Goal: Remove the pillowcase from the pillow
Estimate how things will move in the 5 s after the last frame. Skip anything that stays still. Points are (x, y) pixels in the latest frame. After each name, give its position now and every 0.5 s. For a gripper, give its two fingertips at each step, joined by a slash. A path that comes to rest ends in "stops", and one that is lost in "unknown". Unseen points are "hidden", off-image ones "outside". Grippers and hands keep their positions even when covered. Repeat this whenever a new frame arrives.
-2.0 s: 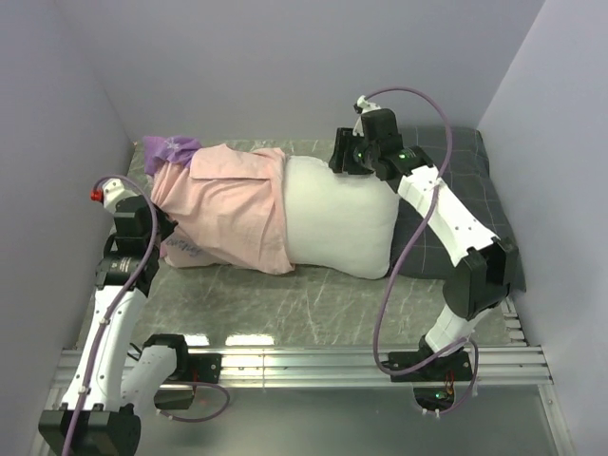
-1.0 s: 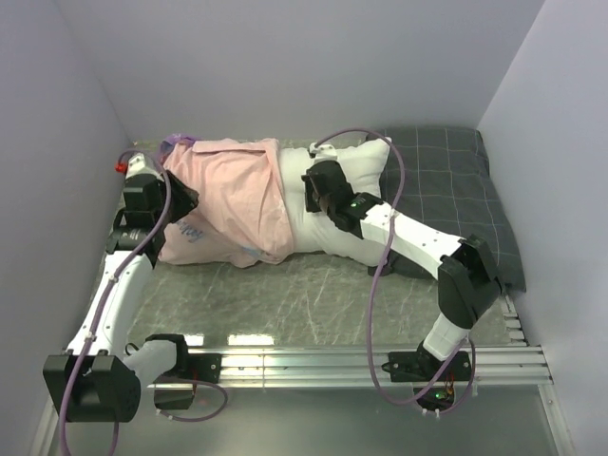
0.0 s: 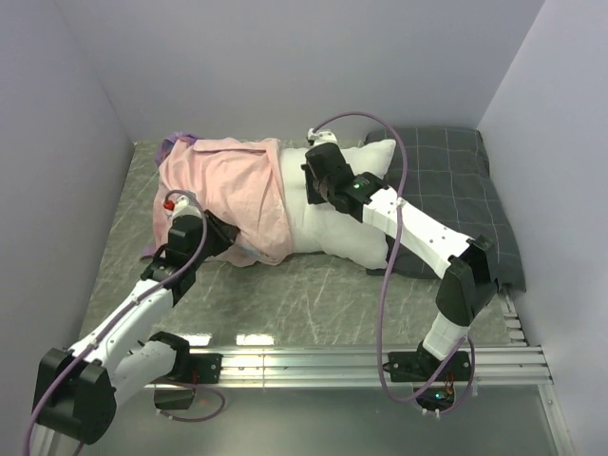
white pillow: (280, 202) (283, 215) (284, 221) (279, 219) (283, 215) (291, 205) (297, 214) (289, 209) (310, 223) (323, 211) (323, 211)
pink pillowcase: (223, 201) (204, 202) (200, 207) (194, 208) (198, 203) (210, 197) (202, 219) (191, 208) (207, 232) (230, 208) (227, 212)
robot's left gripper: (232, 232)/(238, 228) (173, 209)/(173, 209) (180, 236)/(180, 236) (176, 231)/(176, 231) (184, 223)/(187, 220) (185, 182)/(205, 173) (221, 194)/(224, 193) (151, 187)/(151, 187) (159, 190)/(171, 181) (187, 178)/(210, 170) (244, 209)/(264, 205)
robot's right gripper: (311, 191)/(311, 191) (321, 177)/(321, 177) (336, 189)/(342, 189) (265, 229)/(290, 210) (267, 245)/(267, 245) (269, 181)/(269, 181) (283, 188)/(283, 188) (291, 182)/(291, 182) (318, 176)/(318, 176) (328, 172)/(328, 172) (326, 173)/(326, 173)

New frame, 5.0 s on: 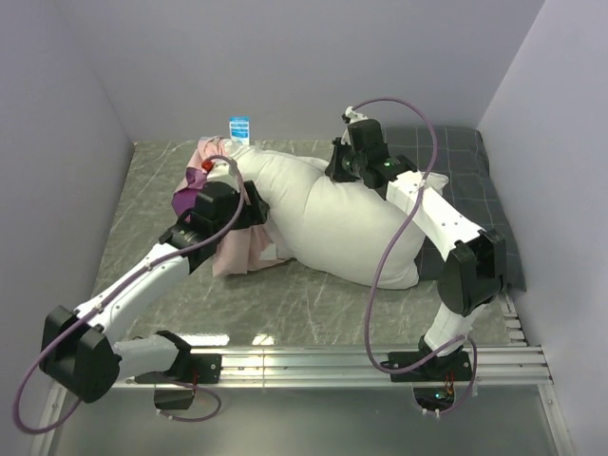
white pillow: (323, 211) (317, 212) (314, 214) (317, 213) (318, 208) (322, 197) (325, 181) (302, 182) (276, 224) (281, 232) (279, 231)
pink pillowcase: (228, 212) (220, 217) (215, 223) (216, 224) (220, 227) (223, 223) (237, 236) (236, 240) (230, 254) (228, 268) (228, 269)
robot's left gripper: (244, 209)/(266, 206) (201, 219)/(201, 219) (206, 227)/(206, 227) (209, 225)/(209, 225) (207, 221)/(207, 221) (198, 219)/(198, 219) (192, 226)/(193, 225) (185, 227)/(201, 214) (180, 212)/(198, 201) (194, 211)/(214, 204) (193, 211)/(214, 206)
robot's right gripper: (326, 173)/(326, 173) (331, 173)/(331, 173) (318, 169)/(342, 165) (245, 216)/(272, 194) (267, 200)/(267, 200) (301, 177)/(301, 177) (328, 154)/(328, 154) (300, 134)/(300, 134) (263, 169)/(263, 169) (261, 180)/(290, 177) (322, 212)/(351, 208)

